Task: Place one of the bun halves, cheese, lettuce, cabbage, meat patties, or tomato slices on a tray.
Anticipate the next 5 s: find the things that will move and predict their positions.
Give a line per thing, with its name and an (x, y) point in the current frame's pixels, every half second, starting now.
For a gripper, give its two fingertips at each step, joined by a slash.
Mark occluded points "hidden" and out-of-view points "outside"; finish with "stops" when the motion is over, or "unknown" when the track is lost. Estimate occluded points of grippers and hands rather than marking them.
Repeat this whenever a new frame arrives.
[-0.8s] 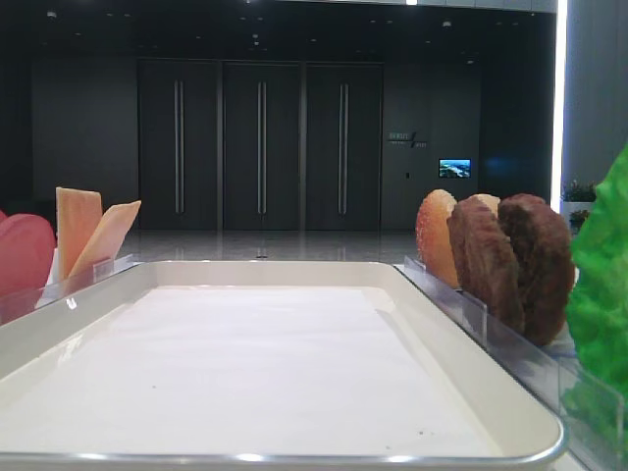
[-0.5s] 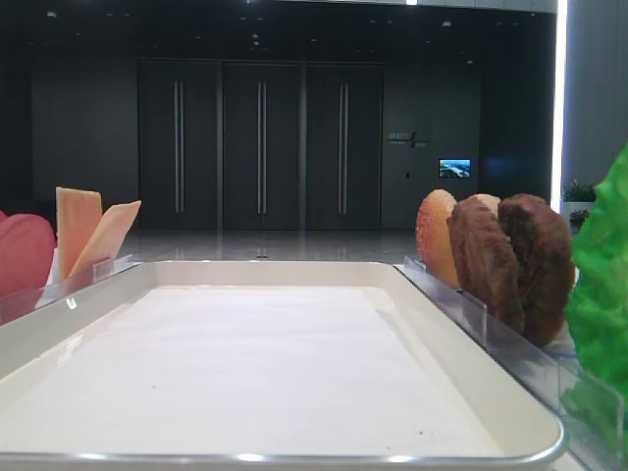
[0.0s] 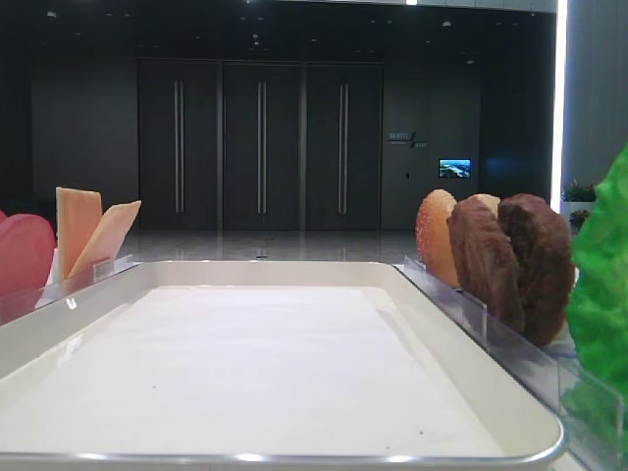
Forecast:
toasted bun half: hidden hidden hidden hidden hidden hidden hidden (49, 153) (174, 220) (295, 285) (273, 310)
black robot gripper: outside outside outside outside outside outside outside (60, 115)/(24, 120) (181, 183)/(143, 191) (296, 249)/(257, 259) (234, 195)/(172, 214)

